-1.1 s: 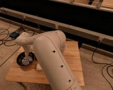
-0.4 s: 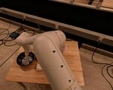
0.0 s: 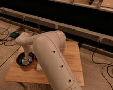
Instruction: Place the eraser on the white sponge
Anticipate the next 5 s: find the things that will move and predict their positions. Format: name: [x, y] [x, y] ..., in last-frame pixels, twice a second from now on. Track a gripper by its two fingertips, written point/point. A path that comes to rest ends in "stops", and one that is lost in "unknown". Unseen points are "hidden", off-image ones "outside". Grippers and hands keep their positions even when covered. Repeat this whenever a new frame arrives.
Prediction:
robot's right gripper: [28, 58]/[38, 53] [28, 58]/[38, 53] [28, 58]/[38, 53] [33, 54]/[43, 50] [39, 51]/[50, 49] [41, 54]/[51, 52] [43, 55]/[53, 54] [44, 56]/[54, 56] [45, 57]/[52, 57] [48, 56]/[49, 56] [47, 55]/[48, 55]

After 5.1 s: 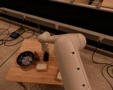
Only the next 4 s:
black eraser: [46, 56] [44, 56] [42, 60] [41, 62] [41, 63] [41, 64] stops
robot's right gripper: [47, 55]/[47, 55] [45, 55]/[45, 55] [43, 58]/[43, 58] [42, 60]/[42, 60] [41, 62]/[42, 62] [40, 62]/[42, 62] [38, 64]/[46, 62] [36, 64]/[47, 62] [37, 64]/[48, 62]

